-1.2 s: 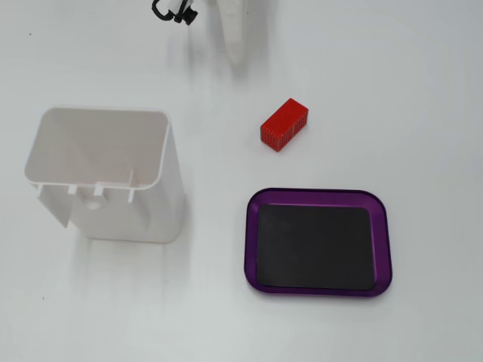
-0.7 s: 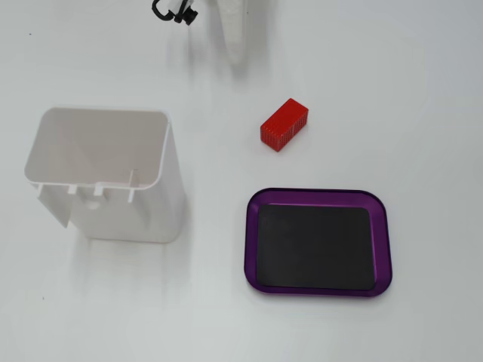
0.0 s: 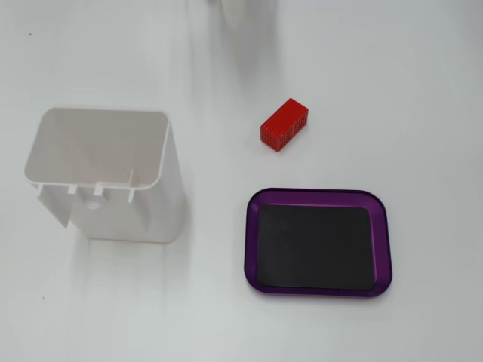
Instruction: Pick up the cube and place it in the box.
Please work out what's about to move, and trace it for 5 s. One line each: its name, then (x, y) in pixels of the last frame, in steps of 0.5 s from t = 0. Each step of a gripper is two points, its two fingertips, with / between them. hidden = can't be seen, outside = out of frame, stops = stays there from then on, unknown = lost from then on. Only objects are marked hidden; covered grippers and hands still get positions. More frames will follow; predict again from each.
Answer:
red block: (285, 125) (285, 125) (285, 125) (285, 125) (283, 125) (280, 116) (304, 75) (321, 126) (336, 200) (342, 229) (348, 258)
white robot gripper: (233, 27)/(232, 25) (292, 85)/(267, 77) (320, 120)/(278, 98) (319, 143)/(279, 115) (311, 140)/(280, 120) (302, 125)/(283, 110) (328, 84)/(312, 70) (345, 139)/(330, 120) (358, 217)/(343, 194) (356, 203)/(341, 181) (353, 190)/(340, 168)

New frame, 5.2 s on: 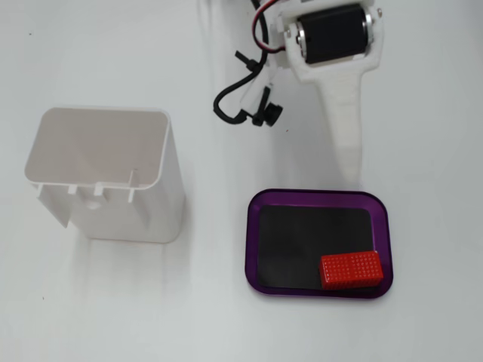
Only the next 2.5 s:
white robot gripper: (352, 184)/(339, 163) outside outside (255, 68)/(254, 63) (253, 68)/(251, 64) (253, 61)/(252, 57)

